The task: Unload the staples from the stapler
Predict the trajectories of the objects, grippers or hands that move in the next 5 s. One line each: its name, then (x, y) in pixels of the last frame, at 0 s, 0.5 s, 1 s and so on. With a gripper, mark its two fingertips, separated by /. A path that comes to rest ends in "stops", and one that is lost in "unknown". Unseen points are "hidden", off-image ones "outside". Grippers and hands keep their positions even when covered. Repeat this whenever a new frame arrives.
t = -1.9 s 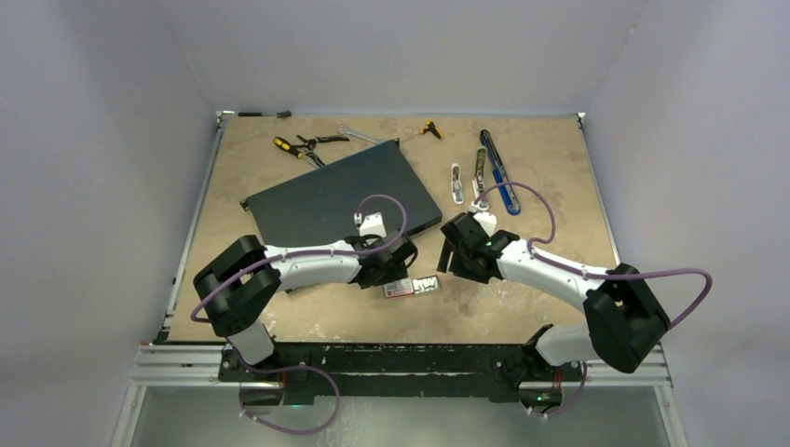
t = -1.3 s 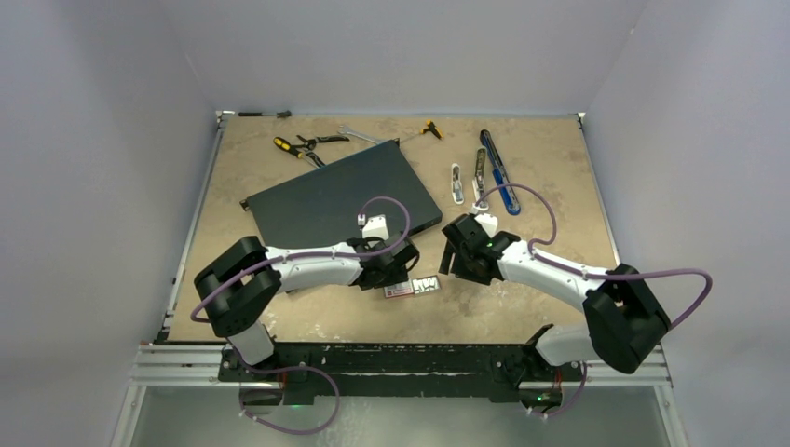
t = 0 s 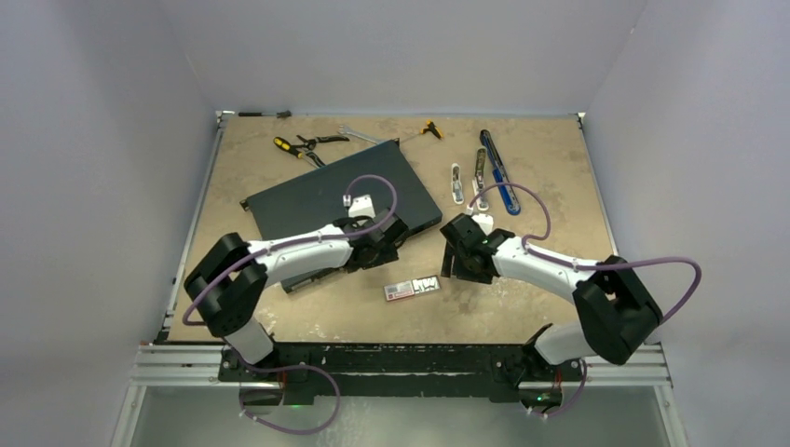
robot's left gripper: (360, 263)/(386, 256) (347, 281)/(368, 277) (354, 299)/(371, 297) (360, 298)/(376, 295) (366, 292)/(381, 289) (368, 292)/(383, 289) (368, 292)/(384, 289) (366, 292)/(382, 289) (360, 294)/(376, 292) (361, 296)/(377, 295) (367, 300)/(383, 299)
robot's right gripper: (449, 274)/(474, 278) (456, 277)/(465, 277) (453, 277)/(453, 277) (449, 277)/(449, 277) (444, 278)/(444, 278) (441, 279)/(441, 279) (438, 278)/(438, 278) (441, 280)/(441, 280) stops

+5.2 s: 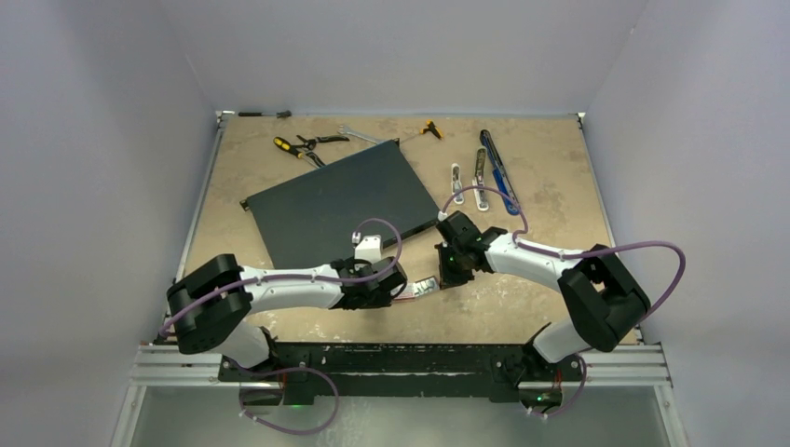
robot's left gripper: (369, 301)/(385, 300) (369, 301)/(385, 301) (369, 302)/(385, 301) (369, 302)/(384, 302) (365, 303)/(382, 302) (344, 280)/(361, 277) (338, 266)/(355, 263) (337, 266)/(354, 263) (337, 266)/(354, 262) (337, 264)/(355, 261) (347, 250)/(368, 246)
robot's right gripper: (441, 286)/(441, 286) (441, 287)/(441, 287) (440, 291)/(440, 291) (440, 296)/(440, 296) (445, 298)/(449, 298) (438, 285)/(447, 285) (411, 312)/(418, 311) (410, 317)/(419, 316) (406, 311)/(414, 310) (410, 300)/(420, 299) (408, 284)/(434, 276)

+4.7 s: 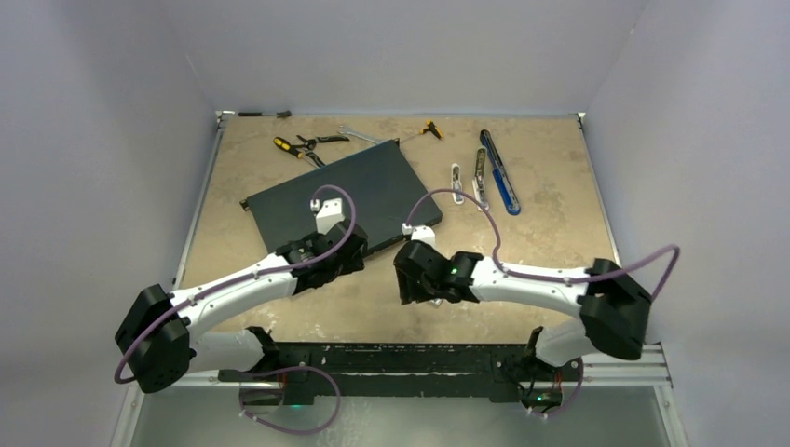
robot's left gripper: (339, 260)/(357, 257) (357, 246)/(380, 241) (372, 236)/(395, 233) (356, 235)/(379, 229) (359, 237)/(381, 232) (360, 239)/(382, 233) (340, 231)/(364, 224) (325, 231)/(350, 222) (321, 231)/(346, 222) stops
robot's right gripper: (402, 293)/(421, 289) (413, 291)/(440, 279) (416, 284)/(440, 272) (400, 258)/(426, 235) (415, 284)/(425, 250) (400, 278)/(416, 247) (394, 276)/(420, 255) (394, 284)/(418, 264) (398, 284)/(410, 271) (394, 279)/(401, 270) (391, 279)/(396, 269)

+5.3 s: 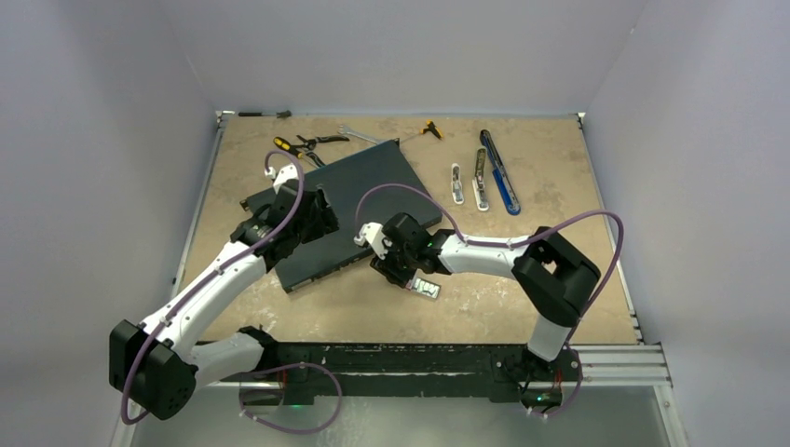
robot's left gripper: (310, 229)/(335, 219) (309, 229)/(335, 220) (308, 228)/(336, 218) (347, 244)/(375, 241) (370, 261)/(396, 261) (373, 270)/(397, 272) (378, 271)/(398, 273) (382, 270)/(400, 271) (386, 272)/(403, 273) stops
robot's right gripper: (390, 280)/(395, 269) (387, 286)/(394, 270) (380, 277)/(392, 256) (409, 259)/(435, 260) (434, 290)/(458, 299) (428, 290)/(450, 300) (429, 291)/(450, 300) (430, 292)/(450, 301) (429, 292)/(447, 300) stops

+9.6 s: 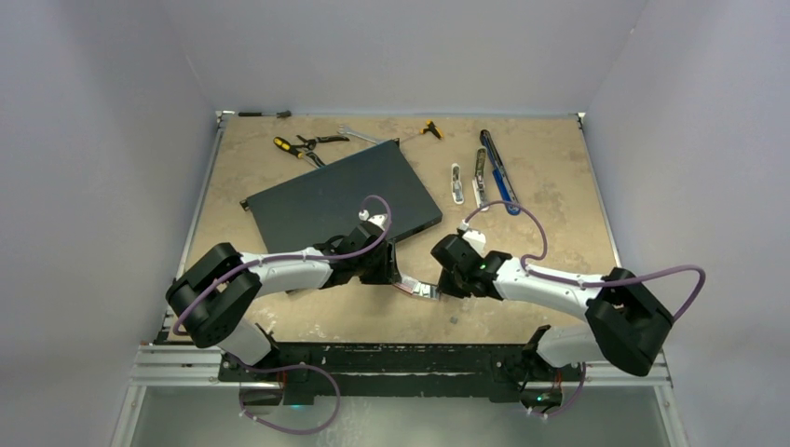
robot's left gripper: (388, 279)/(400, 280) (387, 279)/(399, 280) (384, 267)/(397, 267) (380, 264)/(394, 265) (379, 264)/(393, 264) (379, 263)/(392, 264) (377, 263)/(391, 263) (367, 249)/(381, 249) (372, 236)/(387, 236) (372, 228)/(386, 241) (380, 231)/(389, 262)
robot's right gripper: (438, 287)/(443, 288) (441, 284)/(448, 286) (445, 297)/(463, 303) (444, 311)/(465, 318) (444, 316)/(456, 319) (447, 320)/(453, 321) (446, 308)/(449, 308) (428, 294)/(431, 294) (411, 287)/(414, 288) (421, 253)/(424, 255) (408, 227)/(410, 227)

